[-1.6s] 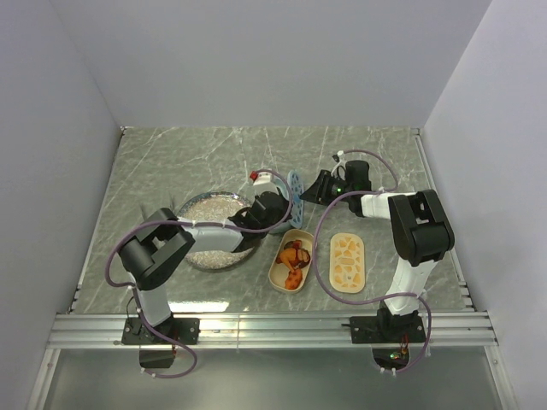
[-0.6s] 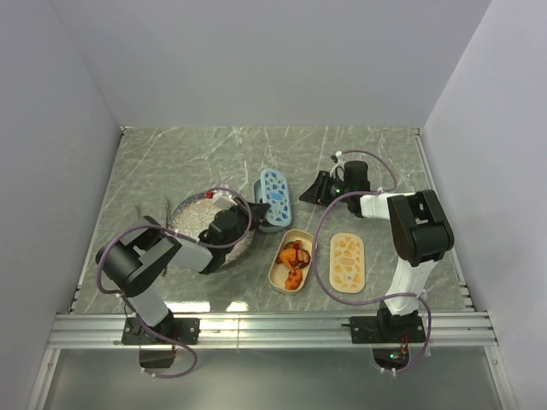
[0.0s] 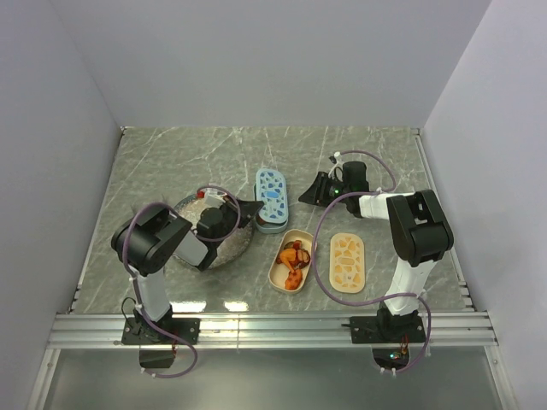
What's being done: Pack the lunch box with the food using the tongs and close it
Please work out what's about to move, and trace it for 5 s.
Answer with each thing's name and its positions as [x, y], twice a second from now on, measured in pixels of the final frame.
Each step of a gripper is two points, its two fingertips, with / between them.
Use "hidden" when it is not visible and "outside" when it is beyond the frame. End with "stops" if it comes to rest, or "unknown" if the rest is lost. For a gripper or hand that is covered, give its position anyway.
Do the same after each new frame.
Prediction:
robot's left gripper: [262, 203]/[262, 203] [262, 203]/[262, 203] [255, 208]/[259, 205] [246, 210]/[257, 203] [245, 206]/[257, 200] [253, 194]/[253, 194] [247, 191]/[247, 191] [250, 185]/[250, 185] stops

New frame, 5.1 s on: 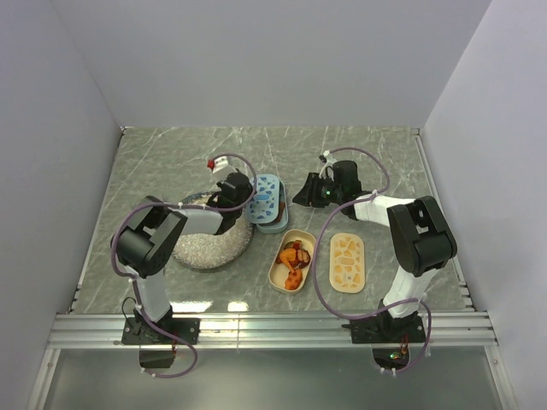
robot's left gripper: [248, 182]/[248, 182] [242, 179]/[242, 179] [241, 185]/[241, 185] [246, 188]/[246, 188] [249, 195]/[249, 195] [244, 191]/[244, 191] [243, 184]/[243, 184] [247, 186]/[250, 185] [249, 187]/[252, 185] [252, 186]/[253, 186] [252, 192]/[252, 192]
robot's right gripper: [293, 200]/[300, 200] [293, 200]/[300, 201] [293, 200]/[300, 201] [293, 201]/[300, 201] [293, 201]/[300, 201] [294, 200]/[300, 200] [284, 191]/[289, 191] [280, 195]/[285, 195] stops

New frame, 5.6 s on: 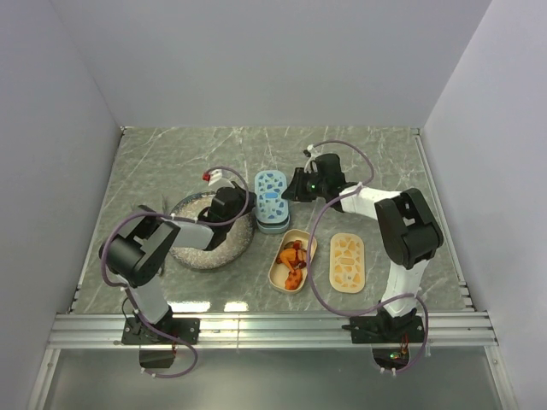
robot's left gripper: [255, 194]/[255, 194] [267, 200]/[267, 200] [266, 199]/[266, 199] [268, 190]/[268, 190] [254, 177]/[262, 175] [283, 191]/[300, 193] [323, 221]/[341, 231] [323, 241]/[343, 249] [329, 242]/[350, 248] [330, 244]/[352, 249] [324, 247]/[348, 253]
robot's right gripper: [282, 196]/[286, 196] [281, 199]/[285, 199] [282, 203]/[286, 203] [281, 205]/[288, 205] [280, 199]/[295, 198] [310, 201]/[329, 201] [338, 229]/[364, 236] [341, 251]/[368, 261] [345, 257]/[370, 270] [345, 260]/[369, 274] [346, 263]/[370, 278]

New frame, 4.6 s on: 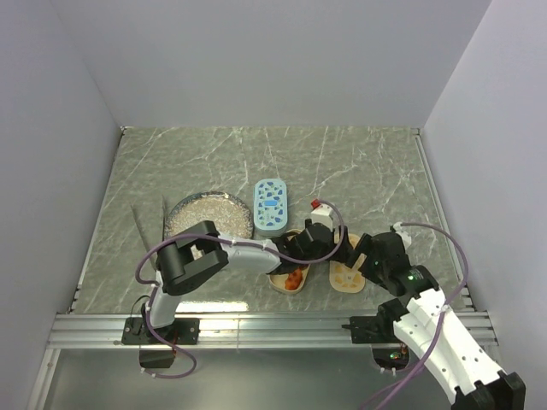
beige lunch box with food: [292, 261] [291, 261] [287, 262] [286, 262] [285, 262] [285, 262] [285, 262] [285, 262] [285, 262] [280, 265] [279, 266]
robot's left gripper: [330, 244]/[352, 250] [324, 247]/[348, 253] [326, 251]/[350, 255] [328, 250]/[350, 253] [330, 251]/[349, 254] [331, 250]/[351, 254] [331, 246]/[351, 251] [327, 246]/[347, 252] [323, 245]/[344, 252] [317, 253]/[338, 262] [325, 257]/[341, 263]
robot's right gripper: [346, 260]/[371, 274] [346, 262]/[370, 277] [345, 262]/[367, 277] [345, 258]/[367, 272] [345, 257]/[367, 271] [345, 256]/[368, 269] [345, 253]/[367, 263] [342, 255]/[363, 263] [336, 256]/[356, 263] [337, 257]/[356, 263] [338, 253]/[358, 259]

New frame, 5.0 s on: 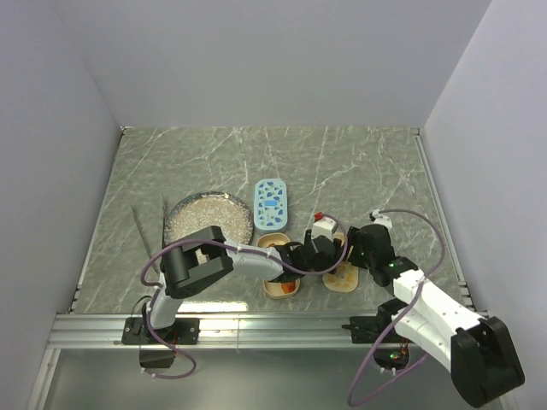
beige patterned lid: [341, 262] [353, 267] [352, 272] [355, 277] [359, 277] [357, 276] [356, 275] [354, 274] [352, 271] [338, 251] [325, 231]
robot's left gripper: [325, 257]/[340, 263] [334, 273]/[338, 274] [358, 296]/[361, 298] [374, 292]/[374, 292] [382, 296]/[382, 296] [357, 286]/[357, 286] [332, 270]/[332, 270] [341, 288]/[341, 288] [359, 294]/[359, 294] [359, 260]/[359, 260] [339, 228]/[339, 228]
robot's right gripper: [338, 252]/[357, 257] [339, 245]/[355, 249] [315, 252]/[329, 255] [348, 239]/[348, 239] [372, 246]/[372, 246] [375, 238]/[376, 239] [368, 217]/[369, 218] [384, 204]/[385, 205] [387, 202]/[389, 203] [385, 201]/[386, 202] [370, 206]/[371, 206]

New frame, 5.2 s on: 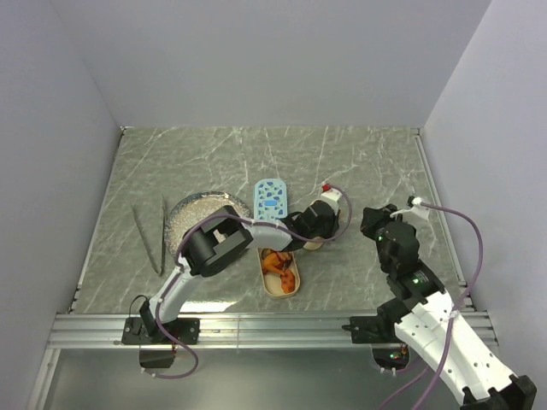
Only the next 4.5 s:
beige patterned lid: [320, 224] [315, 221] [313, 221] [312, 222] [317, 227] [325, 235] [333, 241] [338, 244] stops
robot's left gripper: [338, 226]/[338, 226] [310, 194]/[333, 204] [299, 202]/[321, 210] [302, 209]/[323, 217] [310, 214]/[329, 221] [304, 220]/[324, 228] [320, 239]/[336, 247] [320, 244]/[336, 252] stops
robot's right gripper: [365, 208]/[367, 209] [340, 215]/[353, 220] [331, 214]/[345, 221] [331, 215]/[346, 222] [327, 217]/[342, 224] [320, 223]/[333, 231] [350, 228]/[362, 239] [364, 243]/[364, 243] [359, 252]/[359, 252] [357, 253]/[357, 253]

